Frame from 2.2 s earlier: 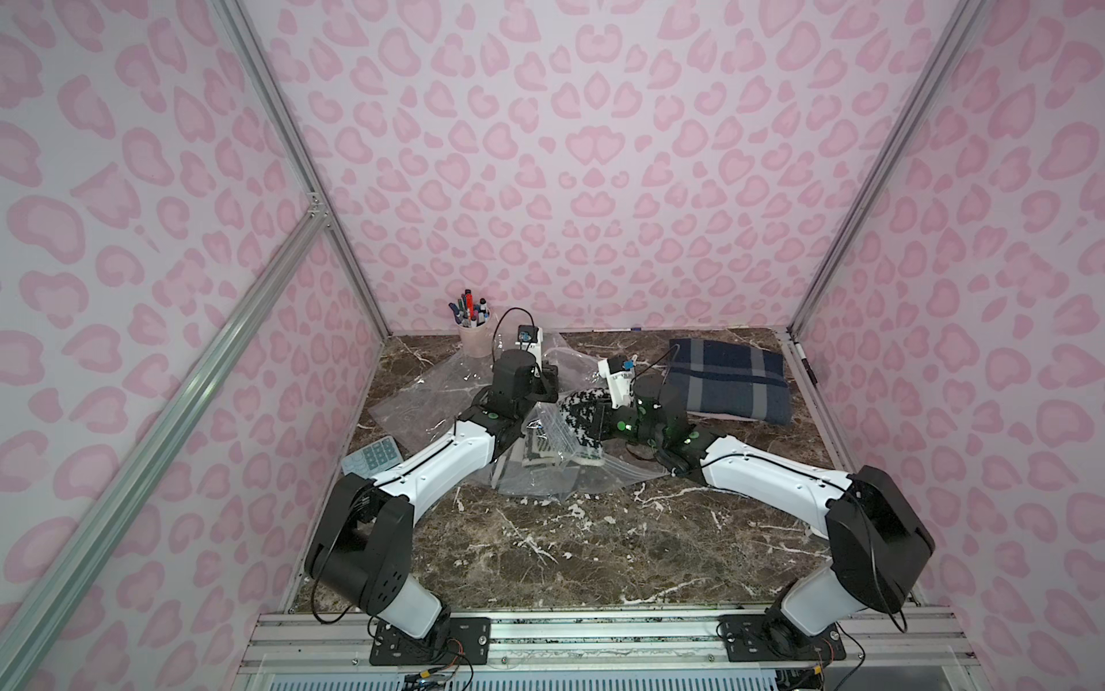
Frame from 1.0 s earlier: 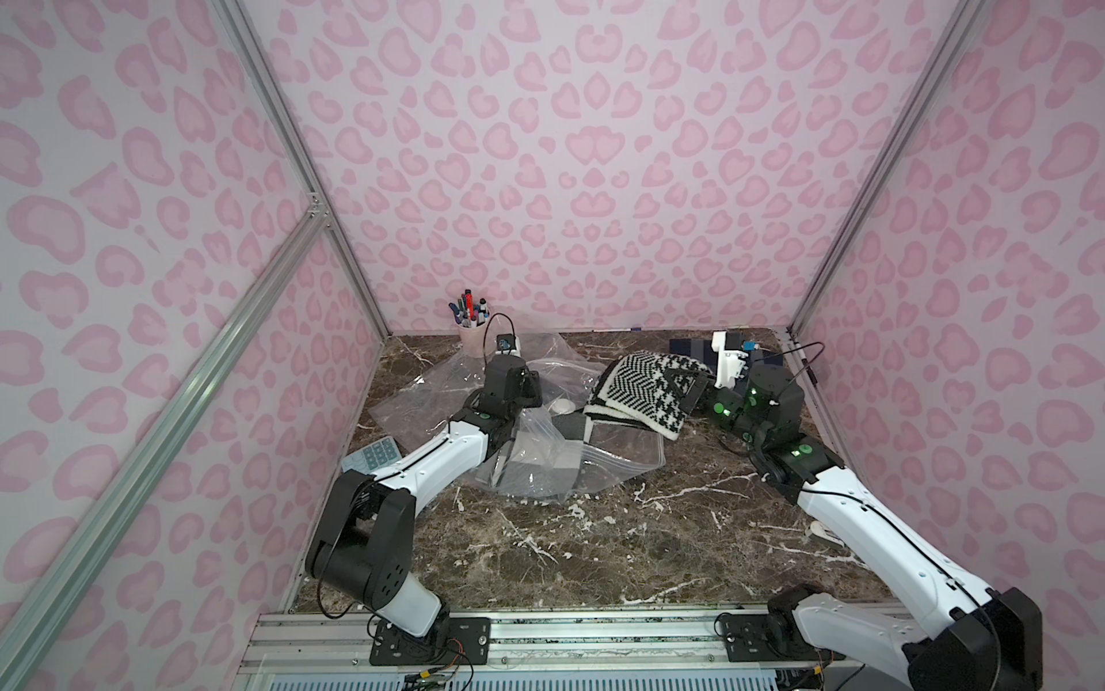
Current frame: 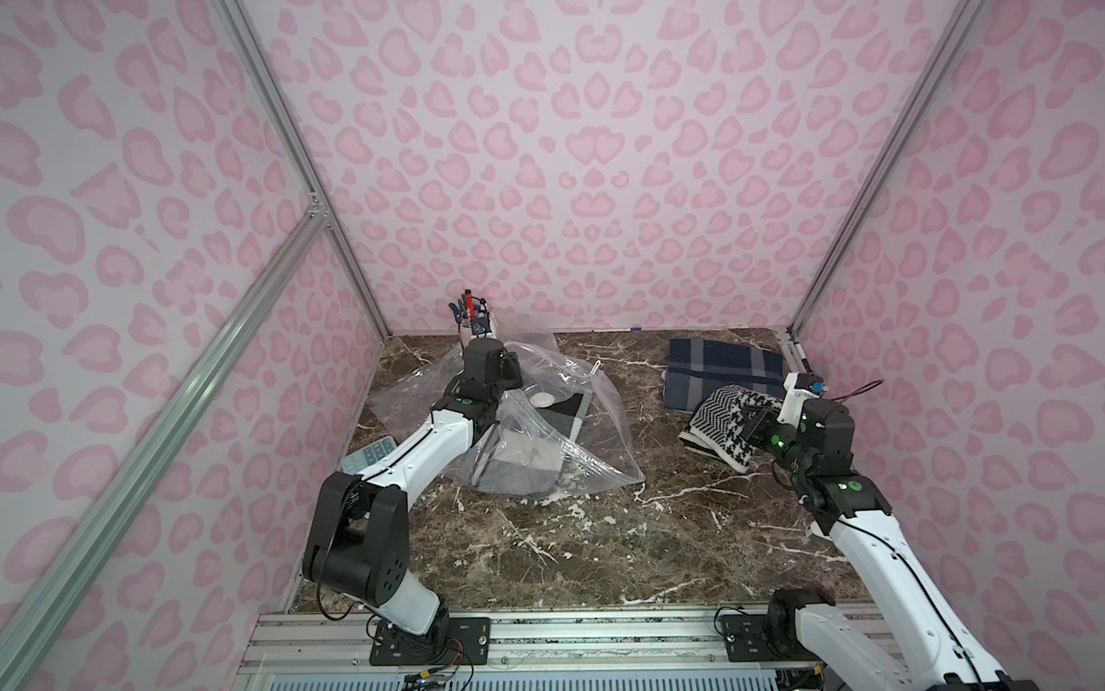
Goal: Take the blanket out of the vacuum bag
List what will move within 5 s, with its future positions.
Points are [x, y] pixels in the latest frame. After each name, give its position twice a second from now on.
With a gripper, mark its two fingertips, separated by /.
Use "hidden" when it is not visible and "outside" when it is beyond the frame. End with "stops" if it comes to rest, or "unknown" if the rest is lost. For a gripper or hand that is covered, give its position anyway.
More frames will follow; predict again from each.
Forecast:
black and white houndstooth blanket: [727, 425] [712, 465] [698, 477] [697, 480] [699, 483] [699, 484] [699, 484] [700, 486] [692, 487] [695, 477] [703, 462]
grey, white and black checked blanket: [530, 444] [527, 444] [527, 444] [527, 444] [527, 444] [526, 444] [522, 444] [513, 442] stops
robot's left gripper: [503, 357]/[504, 357] [505, 360]/[506, 360] [510, 362]/[511, 361] [509, 363]/[510, 363] [510, 366]/[511, 365] [503, 367]/[504, 366] [503, 362]/[504, 362] [482, 352]/[483, 352] stops
robot's right gripper: [744, 407]/[746, 408] [731, 453]/[733, 455] [717, 501]/[719, 503] [705, 495]/[726, 511] [697, 516]/[721, 531] [670, 483]/[704, 483] [654, 482]/[684, 464] [661, 498]/[688, 477] [651, 499]/[677, 483] [645, 480]/[648, 479] [656, 485]/[659, 485]

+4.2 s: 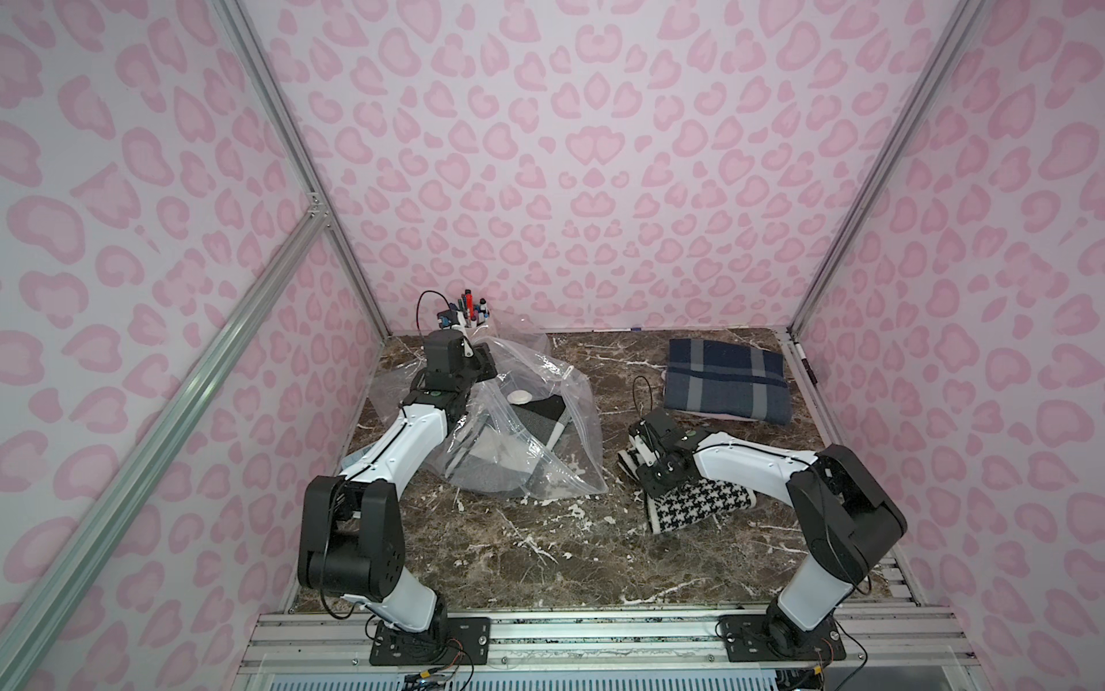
black and white houndstooth blanket: [689, 487] [697, 472] [706, 458] [725, 437] [780, 399] [807, 388] [818, 373] [802, 358] [779, 356] [761, 363] [744, 365]
robot's left gripper: [482, 350]/[483, 350] [482, 351]/[483, 351] [483, 354]/[484, 354] [486, 357]/[487, 356] [490, 356]/[490, 355] [506, 356]/[507, 355] [515, 355]/[516, 354] [517, 361]/[518, 361] [517, 364]/[518, 364] [517, 370]/[518, 370] [516, 374]/[517, 374]
robot's right gripper: [648, 494]/[663, 485] [645, 483]/[648, 482] [664, 469]/[667, 469] [722, 418]/[724, 419] [787, 385]/[788, 387] [818, 370]/[820, 371] [825, 355]/[827, 357] [811, 336]/[813, 337] [779, 334]/[781, 335] [747, 334]/[749, 335] [729, 342]/[731, 343]

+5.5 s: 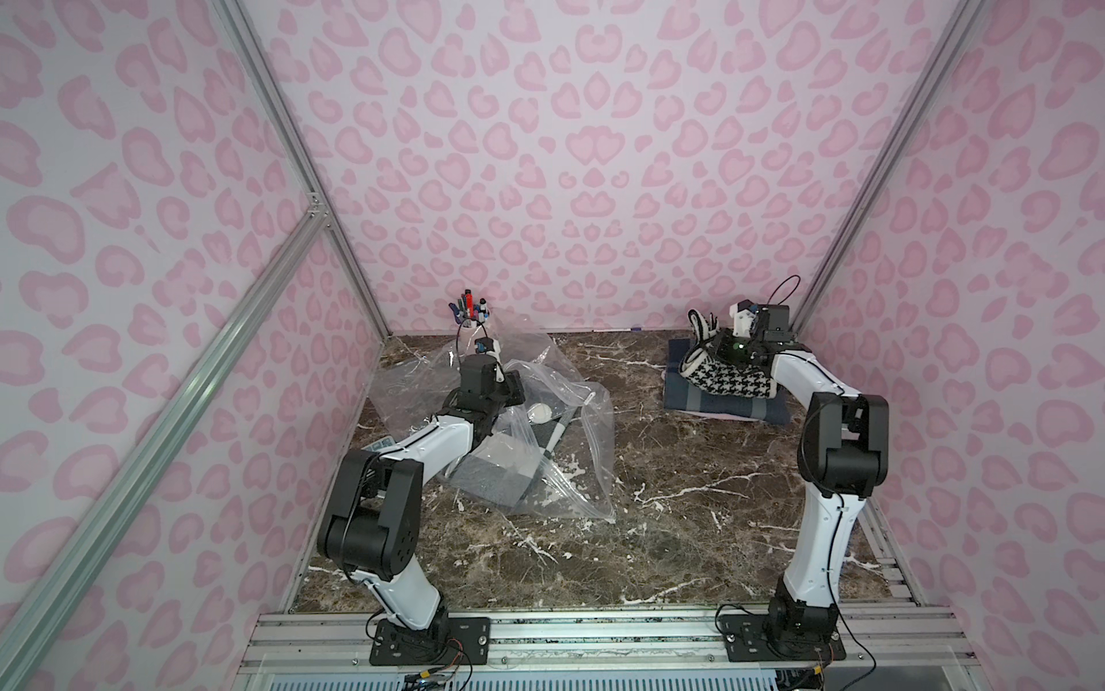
robot's left gripper: [516, 378]/[517, 378] [517, 379]/[518, 379] [519, 379]/[520, 379] [520, 379]/[521, 379] [520, 372]/[521, 371] [527, 340]/[527, 340] [530, 326]/[531, 326] [528, 335]/[529, 335] [528, 336]/[528, 336] [527, 341]/[528, 341] [528, 345]/[529, 345]
robot's right gripper: [702, 344]/[703, 345] [684, 337]/[700, 347] [669, 340]/[681, 351] [680, 331]/[692, 340] [717, 366]/[729, 377] [705, 347]/[720, 353] [643, 416]/[659, 418] [579, 442]/[597, 445] [549, 444]/[567, 450] [539, 442]/[556, 449] [536, 431]/[554, 438]

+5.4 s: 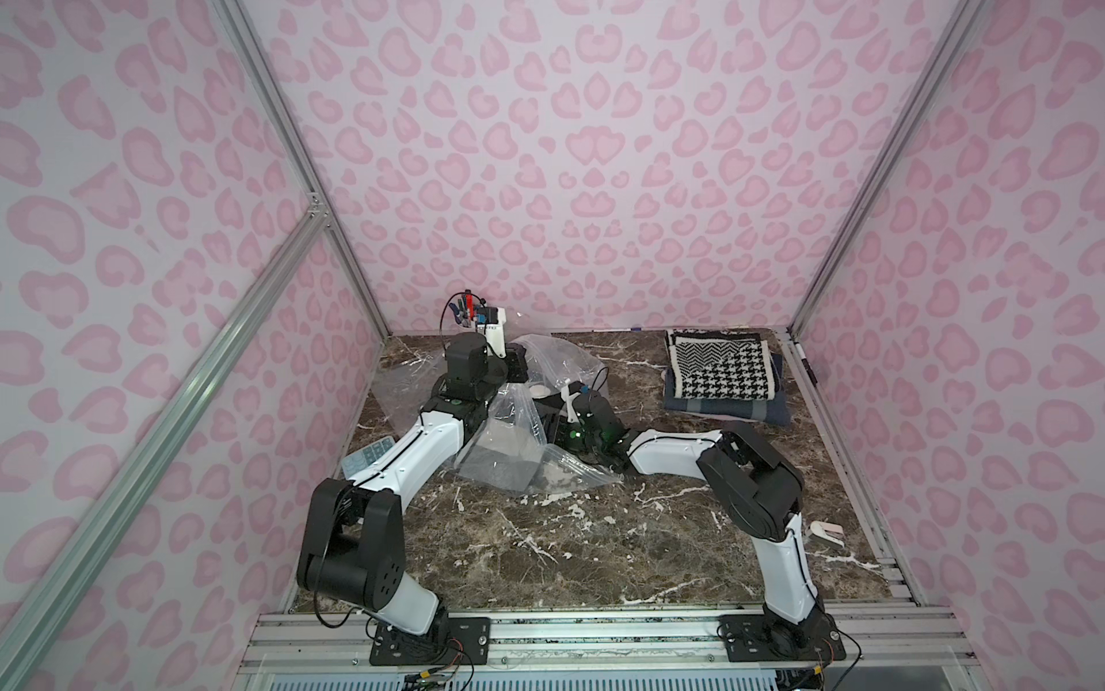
grey, white and black checked blanket: [513, 442] [509, 444] [508, 443] [505, 441] [508, 443] [512, 446] [521, 448] [539, 451] [559, 437] [597, 422] [620, 416]
robot's left gripper: [526, 344]/[527, 344] [526, 346]/[527, 346] [527, 346]/[527, 346] [527, 347]/[527, 347] [527, 347]/[527, 347] [527, 348]/[528, 348] [528, 350]/[529, 350] [528, 352]/[529, 352] [524, 354]/[524, 354] [514, 356]/[515, 356] [505, 359]/[505, 359]
robot's right gripper: [530, 428]/[548, 434] [526, 436]/[544, 442] [531, 441]/[550, 445] [524, 432]/[539, 439] [515, 431]/[525, 436] [524, 435]/[525, 435] [547, 444]/[548, 444] [550, 429]/[550, 429] [564, 406]/[565, 406] [608, 388]/[609, 388] [641, 380]/[642, 381]

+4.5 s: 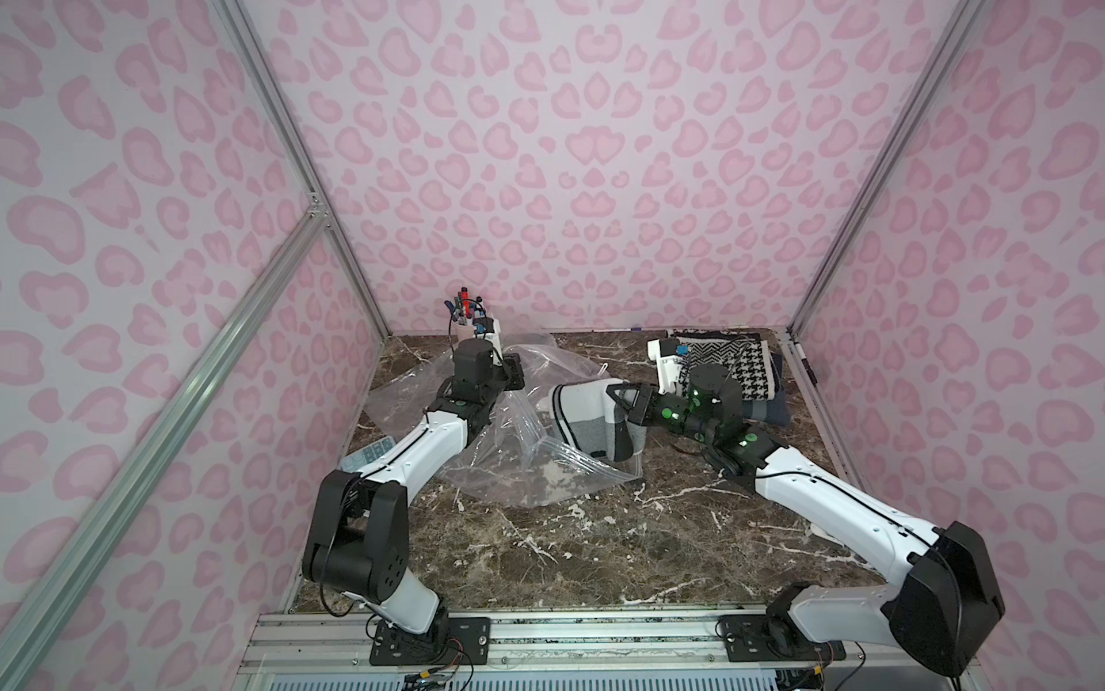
grey, white and black checked blanket: [597, 422] [620, 416] [662, 428] [704, 439] [712, 459] [674, 477] [686, 474] [699, 484] [715, 494] [722, 495] [726, 496]
robot's left gripper: [514, 356]/[515, 356] [505, 359]/[505, 359] [501, 359]/[502, 359] [491, 357]/[492, 357] [493, 360]/[494, 360] [494, 361]/[495, 361] [496, 362]/[496, 361] [498, 362]/[499, 362] [502, 364]/[503, 364] stops
robot's right gripper: [608, 388]/[609, 388] [641, 380]/[642, 381] [718, 374]/[719, 375] [763, 383]/[764, 383] [708, 434]/[709, 435] [680, 464]/[681, 464] [713, 496]/[714, 497] [724, 475]/[725, 476] [753, 512]/[754, 513] [759, 511]/[762, 513] [709, 492]/[749, 509]

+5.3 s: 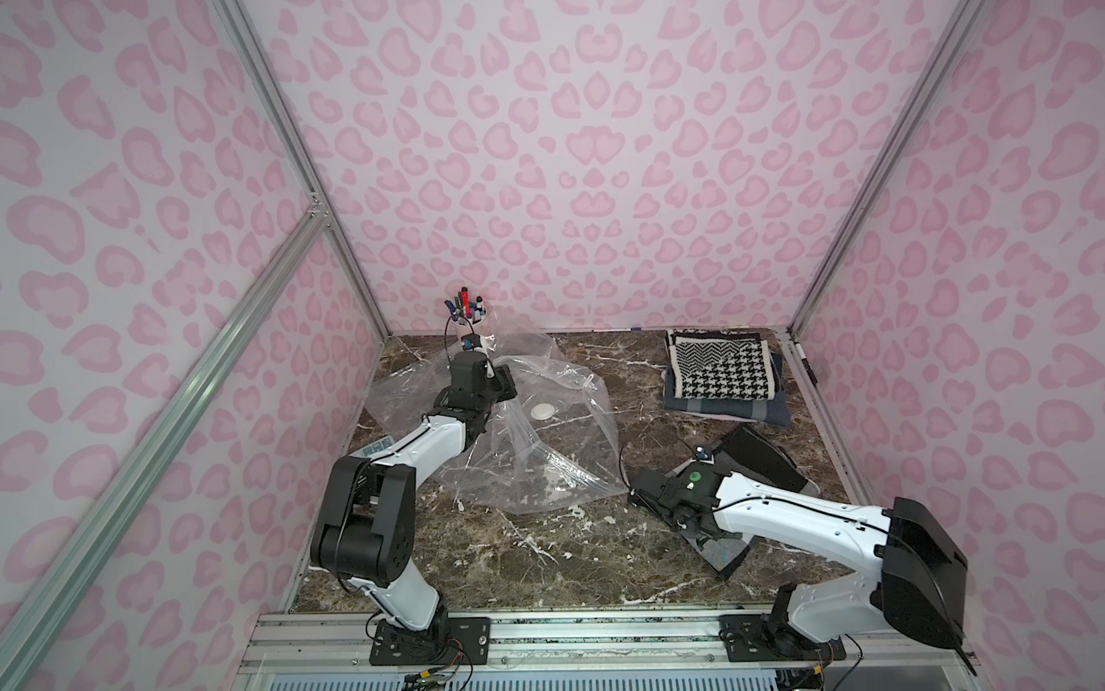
grey, white and black checked blanket: [729, 498] [729, 498] [728, 496] [722, 487] [700, 487] [691, 490] [708, 462] [725, 434] [755, 411] [788, 388] [808, 362]
robot's right gripper: [687, 510]/[730, 514] [673, 524]/[720, 517] [668, 522]/[711, 515] [674, 505]/[693, 504] [659, 502]/[663, 502] [650, 508]/[654, 509] [669, 462]/[672, 464] [723, 408]/[725, 410] [776, 379]/[778, 382] [805, 367]/[808, 371] [821, 329]/[824, 332]

